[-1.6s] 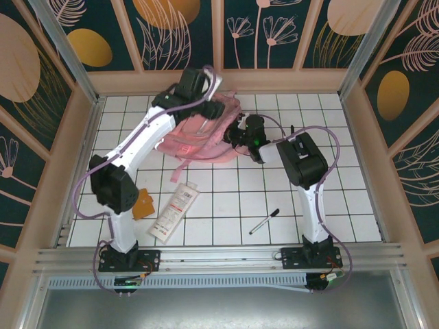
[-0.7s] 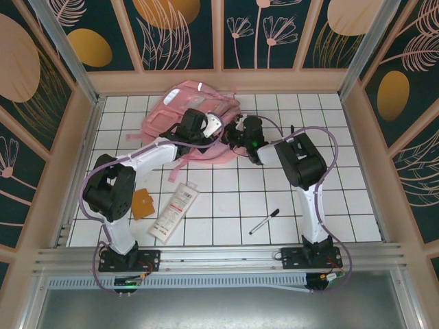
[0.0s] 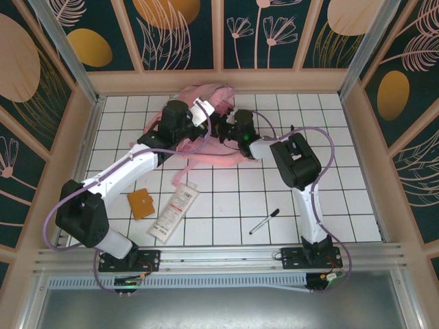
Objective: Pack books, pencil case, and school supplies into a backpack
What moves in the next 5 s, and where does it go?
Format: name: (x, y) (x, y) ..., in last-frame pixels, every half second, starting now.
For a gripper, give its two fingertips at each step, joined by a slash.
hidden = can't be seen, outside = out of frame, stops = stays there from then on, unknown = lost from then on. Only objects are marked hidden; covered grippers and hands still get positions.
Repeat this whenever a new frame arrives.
pink backpack: (195, 126) (196, 127) (197, 129) (198, 130) (198, 130) (198, 130) (199, 129) (204, 127) (211, 127) stops
robot's left gripper: (201, 111)/(201, 111) (198, 116)/(198, 116) (197, 118)/(197, 118) (205, 132)/(206, 133) (198, 134)/(211, 144) (172, 153)/(191, 151) (159, 158)/(168, 151) (171, 150)/(171, 150) (180, 154)/(180, 154) (183, 157)/(183, 157) (185, 155)/(185, 155)
robot's right gripper: (202, 122)/(202, 123) (197, 123)/(200, 129) (221, 127)/(228, 137) (259, 143)/(272, 148) (267, 177)/(280, 186) (246, 184)/(260, 187) (224, 173)/(236, 173) (197, 176)/(205, 172) (185, 167)/(194, 163) (187, 171)/(193, 169) (185, 169)/(195, 166)

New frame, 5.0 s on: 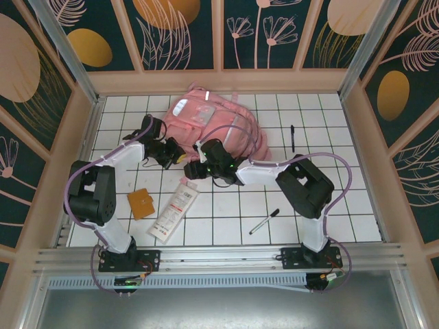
robot's left gripper: (185, 155)/(185, 155) (187, 154)/(187, 154) (188, 155)/(188, 155) (189, 158)/(189, 158) (189, 157)/(189, 157) (189, 158)/(189, 158) (193, 161)/(193, 161) (188, 160)/(188, 160) (178, 140)/(183, 137) (178, 164)/(186, 156) (193, 168)/(194, 167)
robot's right gripper: (185, 169)/(195, 165) (194, 172)/(206, 165) (198, 170)/(208, 162) (193, 173)/(203, 162) (192, 166)/(197, 161) (196, 165)/(196, 165) (207, 172)/(207, 172) (230, 175)/(230, 175) (229, 173)/(229, 173) (209, 175)/(209, 175) (207, 180)/(207, 179)

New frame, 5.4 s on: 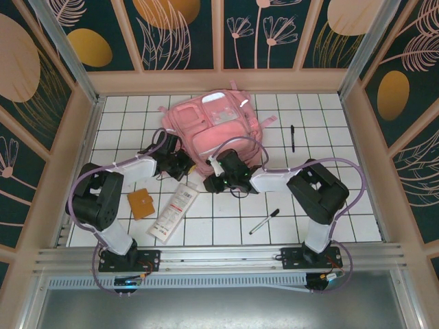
pink backpack: (214, 130) (214, 129) (213, 128) (215, 130) (222, 130) (217, 136) (215, 139) stops
robot's left gripper: (195, 165)/(195, 165) (199, 163)/(199, 163) (200, 161)/(200, 161) (190, 158)/(190, 158) (189, 146)/(189, 146) (163, 146)/(170, 139) (176, 164)/(183, 155) (177, 170)/(185, 163) (168, 175)/(178, 167) (174, 169)/(174, 169) (164, 164)/(164, 164)
robot's right gripper: (204, 184)/(208, 181) (202, 176)/(211, 174) (210, 172)/(211, 172) (221, 175)/(221, 175) (229, 172)/(229, 172) (198, 175)/(198, 175) (186, 176)/(186, 176) (189, 175)/(189, 175) (189, 173)/(189, 173) (186, 175)/(186, 175) (219, 177)/(219, 177)

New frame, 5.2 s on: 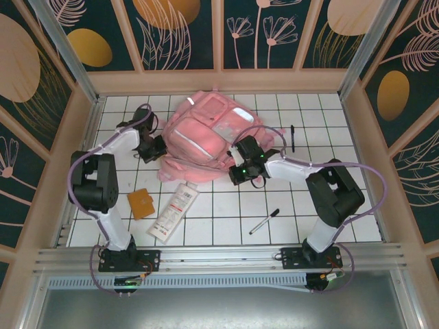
pink backpack: (213, 138) (208, 137) (204, 136) (203, 135) (203, 135) (204, 134) stops
robot's left gripper: (162, 153)/(162, 153) (146, 149)/(156, 142) (160, 167)/(169, 157) (165, 166)/(165, 166) (166, 162)/(166, 162) (165, 138)/(177, 132) (190, 146)/(206, 151) (195, 147)/(196, 147) (205, 128)/(205, 128) (209, 128)/(209, 128) (211, 129)/(211, 129)
robot's right gripper: (231, 176)/(231, 176) (198, 170)/(198, 170) (190, 175)/(190, 175) (194, 182)/(194, 182) (217, 172)/(218, 172) (224, 167)/(231, 164) (236, 148)/(251, 144) (228, 148)/(243, 145) (221, 146)/(232, 138) (227, 143)/(236, 135) (225, 144)/(229, 140)

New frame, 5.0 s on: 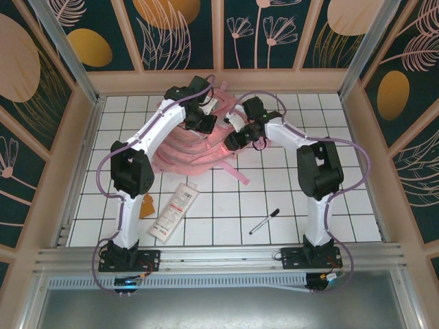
pink backpack: (202, 131) (203, 131) (206, 133) (208, 132) (209, 133) (210, 133) (210, 134) (208, 133) (210, 132) (213, 132) (215, 134)
robot's left gripper: (211, 129)/(211, 129) (212, 130)/(212, 130) (214, 136)/(214, 136) (215, 133)/(215, 133) (222, 130)/(222, 130) (223, 133)/(223, 133) (215, 129)/(223, 128) (204, 146)/(213, 150) (208, 141)/(216, 144) (208, 143)/(218, 146) (203, 155)/(212, 157)
robot's right gripper: (225, 144)/(229, 140) (228, 146)/(228, 146) (216, 157)/(216, 157) (202, 176)/(205, 173) (240, 159)/(243, 145) (232, 151)/(233, 138) (226, 143)/(226, 143) (220, 138)/(220, 138) (218, 139)/(218, 139) (215, 142)/(215, 142) (209, 152)/(210, 147)

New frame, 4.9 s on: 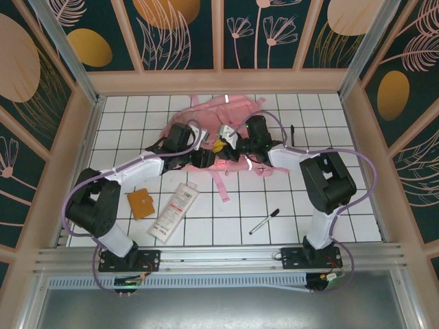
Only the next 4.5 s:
robot's left gripper: (206, 152)/(215, 155) (201, 156)/(211, 157) (203, 152)/(211, 150) (205, 162)/(213, 159) (207, 161)/(214, 157) (205, 158)/(213, 154) (198, 160)/(205, 156) (190, 154)/(190, 154) (179, 157)/(185, 153) (184, 154)/(190, 150)
robot's right gripper: (212, 150)/(213, 146) (212, 156)/(213, 148) (223, 156)/(225, 147) (223, 154)/(223, 154) (220, 151)/(220, 151) (220, 150)/(220, 150) (219, 150)/(219, 150) (218, 152)/(219, 144) (200, 163)/(202, 152) (205, 155)/(205, 155)

